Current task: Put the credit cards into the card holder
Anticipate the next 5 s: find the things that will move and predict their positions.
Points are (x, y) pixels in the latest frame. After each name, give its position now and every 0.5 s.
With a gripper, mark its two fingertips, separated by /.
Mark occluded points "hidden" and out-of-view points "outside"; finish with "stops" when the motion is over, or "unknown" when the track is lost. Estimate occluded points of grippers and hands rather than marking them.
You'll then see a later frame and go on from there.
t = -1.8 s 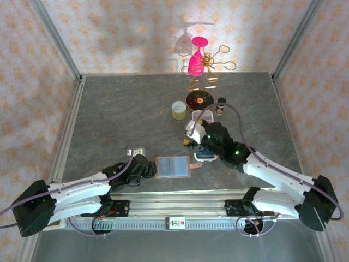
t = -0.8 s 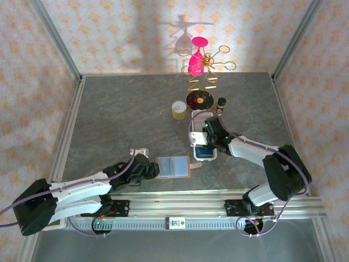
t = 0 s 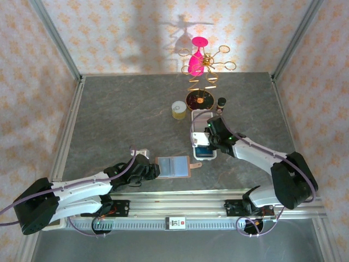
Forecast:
blue credit card: (204, 151) (196, 142) (190, 144) (185, 162) (177, 164) (175, 163) (175, 164) (174, 165) (171, 165) (169, 165) (167, 165)
robot's right gripper: (206, 136)/(206, 135) (200, 141)/(200, 141) (191, 140)/(192, 139) (184, 163)/(185, 163) (179, 163)/(179, 163) (177, 163)/(177, 163) (176, 164)/(176, 164) (174, 166)/(174, 166) (170, 165)/(173, 166) (174, 165)/(178, 166) (174, 165)/(174, 165)

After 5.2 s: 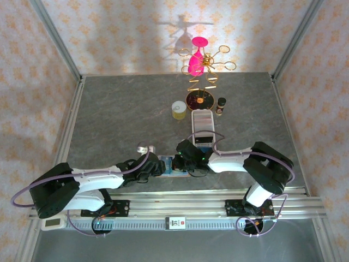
robot's left gripper: (156, 166)/(164, 165) (156, 166)/(163, 165) (156, 166)/(162, 165) (156, 166)/(162, 165) (156, 166)/(162, 165) (156, 166)/(162, 165) (155, 166)/(164, 165) (142, 167)/(151, 164) (145, 163)/(155, 161) (147, 163)/(155, 162) (148, 162)/(156, 161)
robot's right gripper: (173, 165)/(173, 165) (170, 165)/(171, 165) (176, 163)/(180, 164) (177, 166)/(182, 166) (177, 165)/(179, 166) (178, 164)/(178, 164) (174, 161)/(175, 162) (158, 160)/(167, 161) (174, 141)/(186, 126) (209, 145)/(210, 129) (204, 141)/(203, 127)

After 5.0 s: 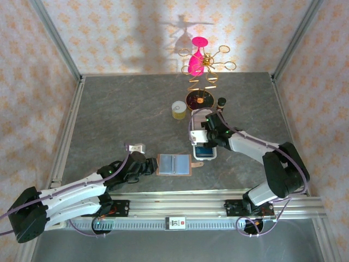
black credit card: hidden hidden hidden hidden hidden (190, 135) (185, 147) (180, 159) (177, 160) (176, 160) (175, 162)
robot's left gripper: (148, 162)/(156, 161) (149, 164)/(156, 163) (151, 164)/(157, 163) (149, 165)/(159, 164) (151, 162)/(163, 162) (155, 162)/(166, 162) (157, 163)/(165, 163) stops
robot's right gripper: (204, 141)/(203, 127) (204, 138)/(203, 130) (204, 136)/(204, 134) (204, 137)/(204, 136) (200, 134)/(200, 134) (193, 139)/(193, 139) (184, 155)/(184, 155) (181, 161)/(181, 161) (180, 158)/(180, 158) (178, 160)/(178, 160) (177, 162)/(177, 162)

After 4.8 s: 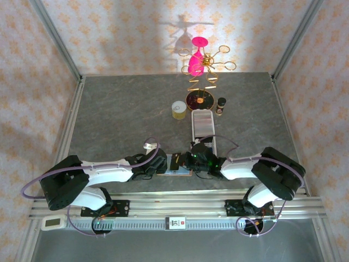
black credit card: (176, 162) (175, 163) (175, 163) (174, 164) (173, 164) (172, 165) (170, 165) stops
robot's right gripper: (178, 160)/(178, 160) (177, 162)/(178, 162) (178, 163)/(178, 163) (177, 163)/(177, 163) (174, 163)/(175, 164) (174, 163)/(178, 165) (175, 165)/(175, 165) (172, 164)/(174, 165) (180, 165)/(180, 165) stops

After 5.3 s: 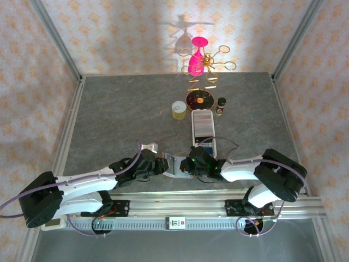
robot's left gripper: (164, 164)/(168, 163) (162, 165)/(162, 165) (158, 166)/(158, 166) (157, 166)/(158, 166) (158, 167)/(158, 167) (169, 164)/(174, 163) (177, 168)/(177, 168) (173, 169)/(173, 169) (157, 166)/(157, 166) (161, 166)/(162, 166) (175, 172)/(175, 172)
robot's right gripper: (181, 166)/(181, 166) (181, 163)/(183, 163) (194, 163)/(198, 165) (197, 165)/(199, 167) (198, 167)/(198, 167) (195, 169)/(195, 169) (193, 166)/(193, 166) stops

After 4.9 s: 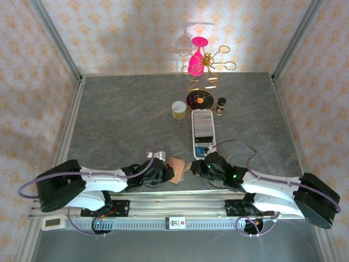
robot's left gripper: (174, 172)/(174, 172) (176, 172)/(176, 171) (178, 171)/(178, 171) (176, 170)/(176, 170) (175, 172)/(175, 172) (174, 172)/(174, 172) (173, 172)/(174, 172) (173, 171)/(173, 171) (158, 156)/(160, 155) (124, 128)/(143, 121) (92, 125)/(112, 114)
robot's right gripper: (191, 165)/(191, 165) (185, 165)/(185, 165) (180, 167)/(180, 167) (179, 167)/(179, 167) (179, 167)/(179, 167) (179, 167)/(179, 167) (177, 168)/(177, 168) (177, 167)/(177, 167) (170, 159)/(178, 161) (202, 119)/(214, 123) (233, 123)/(253, 128)

